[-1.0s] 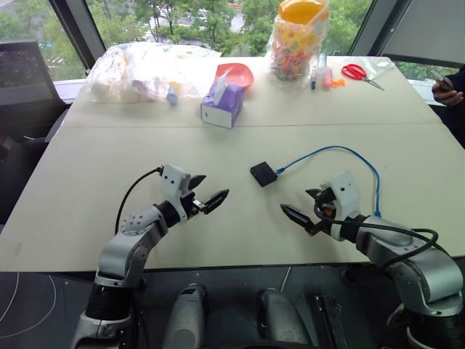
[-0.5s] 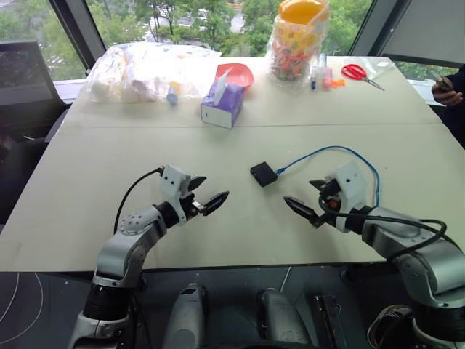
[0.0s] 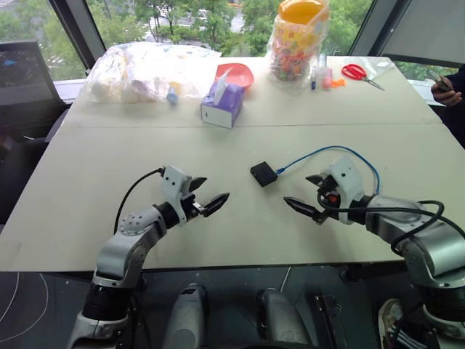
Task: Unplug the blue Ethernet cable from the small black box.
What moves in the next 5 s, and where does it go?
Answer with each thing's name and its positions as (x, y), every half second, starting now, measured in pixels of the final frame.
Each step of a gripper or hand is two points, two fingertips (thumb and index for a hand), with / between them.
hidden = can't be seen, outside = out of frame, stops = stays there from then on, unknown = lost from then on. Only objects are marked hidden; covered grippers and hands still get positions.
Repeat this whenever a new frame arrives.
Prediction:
small black box: (264, 174) (258, 173) (252, 167) (246, 160) (246, 156) (234, 156) (229, 165) (224, 169) (223, 172) (225, 172) (227, 172)
blue Ethernet cable: (343, 159) (336, 159) (334, 161) (332, 163) (333, 170) (324, 167) (320, 173) (318, 181) (321, 185) (324, 185) (325, 185)
smartphone: (440, 81) (429, 78) (431, 79) (432, 80) (431, 79) (434, 79) (441, 59) (448, 33) (451, 35) stops
left gripper: (207, 178)/(230, 193) (209, 179)/(231, 195) (206, 175)/(227, 191) (202, 170)/(223, 187) (214, 161)/(230, 177) (227, 154)/(237, 167) (231, 158)/(234, 168) (226, 162)/(228, 171) (225, 165)/(226, 174) (227, 165)/(229, 175) (229, 165)/(230, 175)
right gripper: (305, 178)/(283, 198) (286, 146)/(279, 174) (273, 153)/(269, 171) (261, 160)/(260, 168) (260, 161)/(259, 165) (252, 158)/(251, 164) (250, 160)/(247, 179) (252, 160)/(244, 192) (249, 167)/(242, 187) (245, 171)/(240, 184) (243, 177)/(240, 182)
human hand: (443, 77)/(434, 87) (432, 73)/(424, 84) (433, 74)/(425, 85) (434, 75)/(426, 85) (432, 74)/(425, 84) (436, 74)/(428, 84) (444, 55)/(434, 63) (453, 31)/(443, 37) (456, 35)/(448, 39) (457, 34)/(447, 39) (455, 33)/(441, 41)

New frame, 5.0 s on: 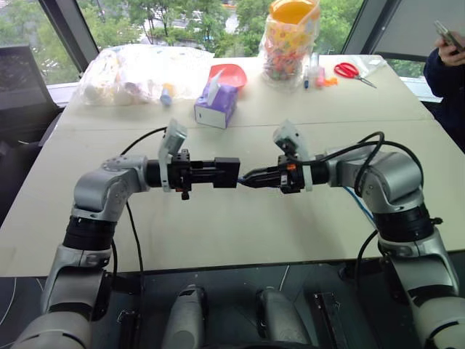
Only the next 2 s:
small black box: (227, 172) (227, 173) (217, 170) (230, 167) (240, 164)
blue Ethernet cable: (325, 185) (326, 185) (353, 183) (367, 169) (368, 167)
smartphone: (450, 37) (440, 52) (441, 58) stops
left gripper: (229, 165)/(230, 175) (229, 166)/(230, 175) (219, 162)/(221, 172) (232, 160)/(234, 169) (240, 157)/(244, 166)
right gripper: (243, 177)/(240, 182) (243, 178)/(240, 182) (270, 171)/(268, 174) (284, 145)/(281, 150) (288, 139)/(284, 147)
human hand: (455, 33)/(441, 41) (443, 39)/(432, 57) (449, 48)/(429, 57) (448, 44)/(430, 58) (448, 44)/(432, 61)

